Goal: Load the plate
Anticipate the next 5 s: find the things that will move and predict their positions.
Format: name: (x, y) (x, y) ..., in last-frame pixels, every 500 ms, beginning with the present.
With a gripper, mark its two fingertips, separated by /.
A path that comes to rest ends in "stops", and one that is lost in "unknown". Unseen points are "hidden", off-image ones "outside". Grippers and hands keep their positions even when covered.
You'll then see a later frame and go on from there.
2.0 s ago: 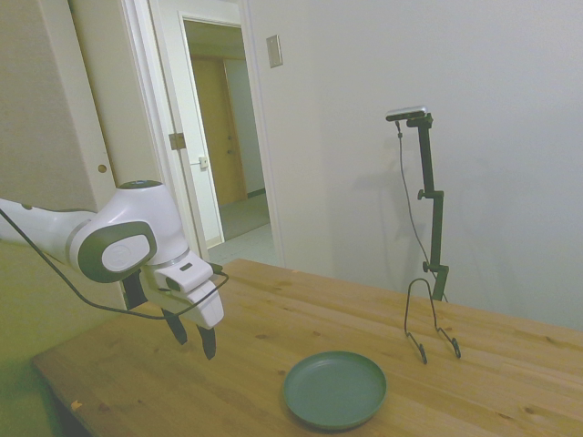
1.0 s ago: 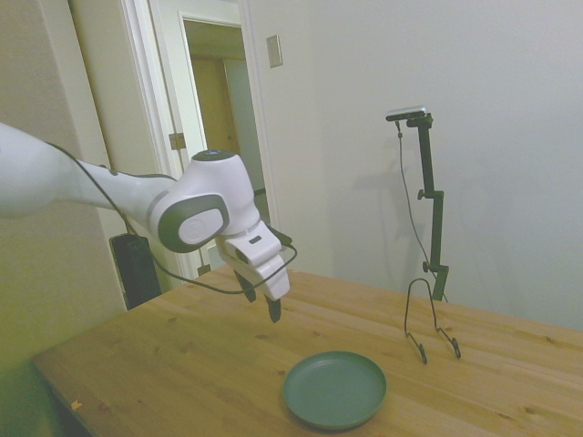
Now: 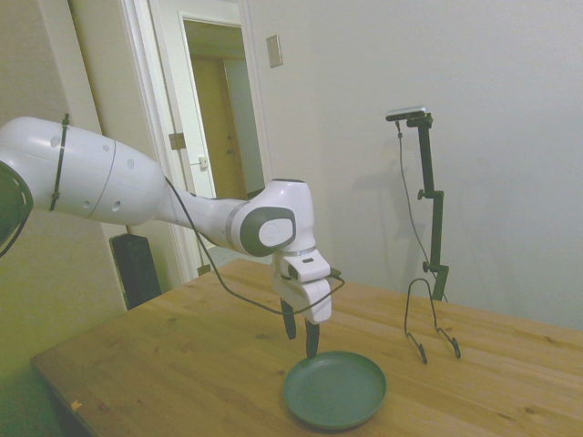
green plate: (334, 390) (334, 390) (334, 390) (335, 390) (337, 381) (332, 357) (331, 322) (352, 300) (374, 277) (410, 262) (427, 258)
gripper: (310, 352)/(293, 334) (313, 356)/(295, 340) (312, 355)/(298, 343) (313, 361)/(308, 357) (312, 357)/(312, 357) (307, 321)/(307, 321) (288, 275)/(287, 275) (278, 254)/(278, 254) (337, 237)/(337, 237) (382, 226)/(382, 226) (386, 226)/(386, 226)

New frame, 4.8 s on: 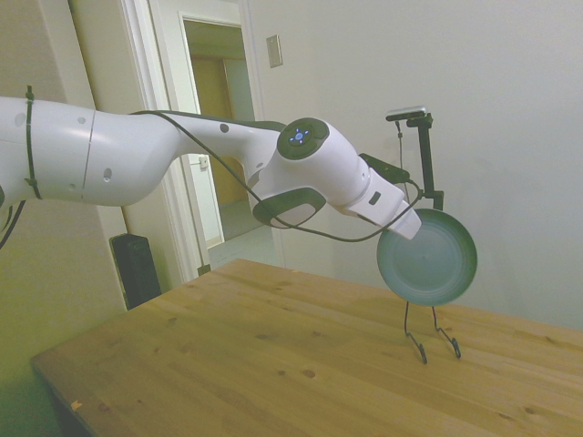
green plate: (427, 257) (427, 259) (437, 264) (444, 269) (441, 273) (436, 280) (434, 291) (439, 304) (434, 296) (429, 287) (427, 284)
gripper: (388, 226)/(388, 226) (387, 233)/(387, 233) (390, 239)/(390, 239) (403, 246)/(403, 246) (394, 258)/(394, 258) (392, 264)/(392, 264) (393, 276)/(393, 276) (396, 281)/(396, 281) (390, 255)/(390, 255) (388, 263)/(388, 263) (389, 264)/(389, 264)

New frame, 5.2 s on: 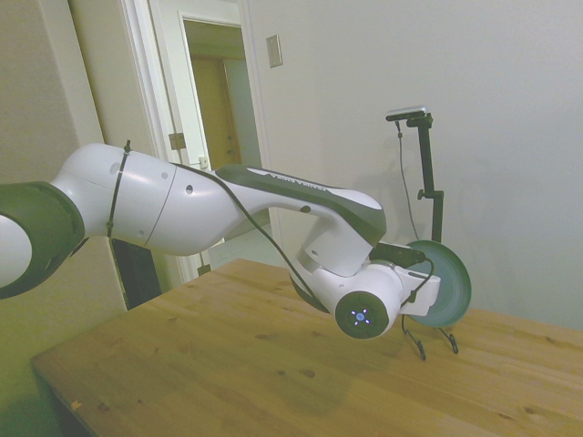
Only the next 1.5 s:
green plate: (427, 284) (427, 285) (424, 291) (421, 299)
gripper: (389, 265)/(389, 265) (389, 267)/(389, 267) (391, 268)/(385, 266) (397, 263)/(377, 258)

